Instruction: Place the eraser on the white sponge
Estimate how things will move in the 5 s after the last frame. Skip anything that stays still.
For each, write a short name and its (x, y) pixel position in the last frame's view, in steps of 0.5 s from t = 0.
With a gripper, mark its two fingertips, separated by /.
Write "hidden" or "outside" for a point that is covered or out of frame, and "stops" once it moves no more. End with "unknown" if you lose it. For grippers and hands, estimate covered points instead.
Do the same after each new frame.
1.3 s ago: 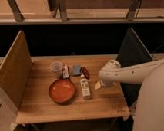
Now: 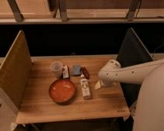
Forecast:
robot's right gripper: (113, 86)/(96, 90) (112, 86)/(96, 90) (109, 78)/(93, 83) (97, 67)/(83, 74) (97, 67)/(83, 74) (96, 67)/(82, 73) (85, 64)/(73, 72) (80, 64)/(68, 73) (78, 66)/(66, 74) (72, 70)/(60, 78) (69, 72)/(57, 79)

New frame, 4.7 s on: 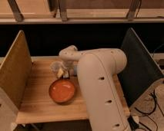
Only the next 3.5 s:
white and black eraser: (66, 72) (66, 72) (66, 72) (69, 70) (72, 69) (75, 69) stops
robot's right gripper: (71, 71)/(59, 79) (68, 73)/(57, 80) (67, 74)/(59, 79) (65, 73)/(64, 74) (72, 66)/(71, 67) (75, 69)/(74, 69) (78, 68)/(72, 71) (81, 66)/(68, 72)

